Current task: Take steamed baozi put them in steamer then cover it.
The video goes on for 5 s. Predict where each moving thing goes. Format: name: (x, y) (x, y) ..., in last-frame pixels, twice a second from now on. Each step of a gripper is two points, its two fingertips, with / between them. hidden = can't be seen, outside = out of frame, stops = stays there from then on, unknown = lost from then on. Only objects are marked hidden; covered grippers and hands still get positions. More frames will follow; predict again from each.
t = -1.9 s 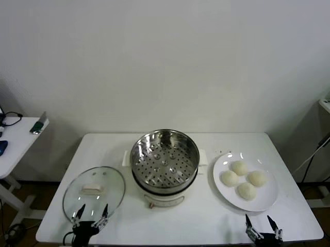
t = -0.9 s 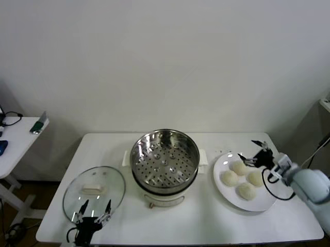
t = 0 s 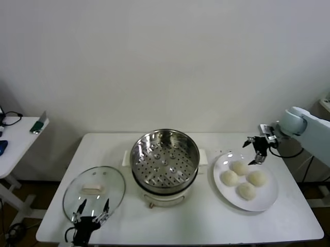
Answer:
white baozi: (239, 168) (239, 168) (238, 168) (238, 167) (227, 143) (211, 132) (188, 140) (168, 146) (164, 146) stops
robot's left gripper: (87, 197)/(108, 196) (86, 198)/(107, 197) (87, 199)/(109, 198) (86, 199)/(107, 198) (88, 198)/(110, 198) (90, 196)/(111, 195) (91, 196)/(113, 196) (93, 198)/(114, 198) (94, 198)/(115, 198) (96, 197)/(117, 198) (96, 195)/(117, 195)
robot's right gripper: (246, 152)/(251, 169) (242, 158)/(248, 174) (241, 161)/(246, 176) (240, 162)/(244, 175) (231, 139)/(238, 151) (190, 123)/(204, 132) (167, 143)/(182, 146) (162, 145)/(176, 148) (157, 145)/(175, 148) (192, 122)/(209, 133) (235, 156)/(244, 174)

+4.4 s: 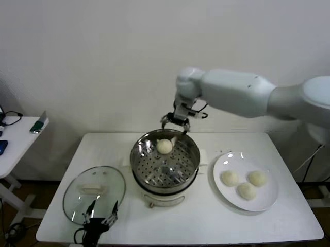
white baozi: (229, 178) (229, 178) (229, 178) (228, 175) (222, 160) (215, 146) (204, 136) (172, 148) (147, 159) stops
robot's right gripper: (178, 124)/(196, 134) (232, 149)/(243, 167) (237, 167)/(242, 186) (233, 170)/(236, 188) (231, 174)/(233, 187) (230, 155)/(233, 169) (190, 123)/(193, 138) (158, 142)/(160, 157) (151, 153)/(153, 168) (151, 150)/(154, 169) (191, 132)/(197, 151)

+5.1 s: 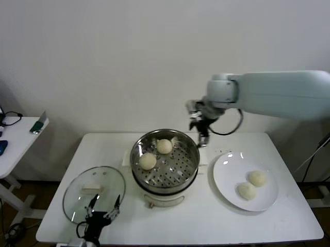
white baozi: (246, 191) (246, 191) (246, 191) (245, 188) (241, 175) (228, 162) (187, 152) (170, 172) (165, 179) stops
robot's left gripper: (98, 192)/(119, 192) (99, 191)/(120, 192) (96, 194)/(118, 194) (97, 193)/(118, 194) (98, 193)/(119, 193) (98, 193)/(119, 194) (95, 195)/(117, 196) (92, 195)/(114, 195) (92, 195)/(114, 195) (94, 194)/(115, 194) (97, 191)/(118, 191)
robot's right gripper: (206, 135)/(212, 153) (247, 165)/(254, 185) (250, 180)/(256, 199) (248, 184)/(253, 202) (245, 182)/(249, 197) (223, 143)/(233, 157) (175, 145)/(192, 153) (162, 173)/(180, 177) (157, 178)/(178, 182) (169, 156)/(190, 162) (231, 141)/(246, 157)

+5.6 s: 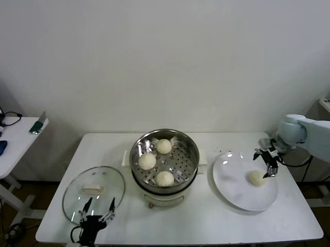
white baozi: (257, 178) (257, 178) (256, 178) (255, 175) (235, 147) (207, 146) (178, 152) (180, 160) stops
robot's left gripper: (92, 195)/(114, 195) (92, 197)/(114, 197) (91, 197)/(113, 197) (91, 196)/(113, 197) (95, 194)/(117, 195) (97, 193)/(119, 194) (96, 194)/(118, 194) (96, 194)/(118, 194) (94, 193)/(116, 193) (83, 187)/(106, 186) (75, 183)/(98, 182)
robot's right gripper: (257, 163)/(266, 182) (260, 171)/(267, 189) (258, 172)/(264, 189) (258, 171)/(262, 186) (237, 143)/(241, 158) (192, 127)/(195, 143) (181, 147)/(185, 163) (183, 154)/(187, 169) (178, 147)/(182, 166) (182, 109)/(177, 128) (223, 99)/(209, 113)

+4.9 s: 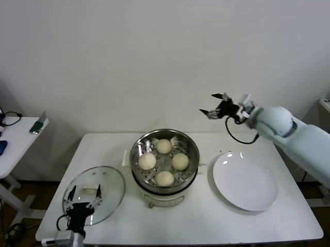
glass lid with white handle: (94, 196) (94, 196) (94, 196) (94, 196) (94, 196) (94, 196) (94, 196) (91, 191) (83, 169) (93, 152) (127, 153)
robot's left gripper: (76, 183)/(99, 182) (69, 180)/(94, 180) (51, 177)/(77, 180) (64, 180)/(80, 188) (80, 185)/(89, 194) (85, 177)/(93, 187) (87, 175)/(91, 181) (88, 176)/(88, 177) (74, 153)/(75, 154) (81, 130)/(82, 131) (116, 131)/(117, 133)
robot's right gripper: (215, 98)/(202, 113) (249, 121)/(231, 130) (260, 175)/(241, 179) (259, 194)/(239, 195) (259, 201)/(239, 201) (262, 205)/(242, 203) (261, 206)/(240, 204) (262, 205)/(241, 203) (262, 206)/(241, 205) (258, 205)/(237, 205) (257, 204)/(236, 205)

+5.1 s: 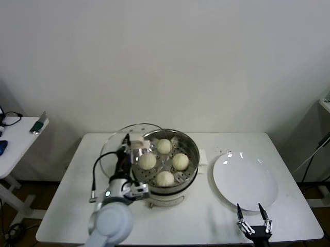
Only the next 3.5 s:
glass lid with white handle: (136, 154) (159, 154) (166, 156) (165, 158) stops
robot's left gripper: (126, 132)/(127, 133) (154, 132)/(155, 134) (161, 134)/(161, 136) (161, 137)/(161, 139) (160, 137)/(160, 139) (160, 136)/(161, 144) (150, 136)/(160, 151) (109, 149)/(131, 160)
robot's right gripper: (257, 204)/(236, 205) (259, 204)/(238, 204) (260, 203)/(238, 203) (261, 203)/(239, 203) (260, 204)/(239, 204) (260, 205)/(238, 204) (264, 206)/(242, 204) (261, 203)/(239, 202)

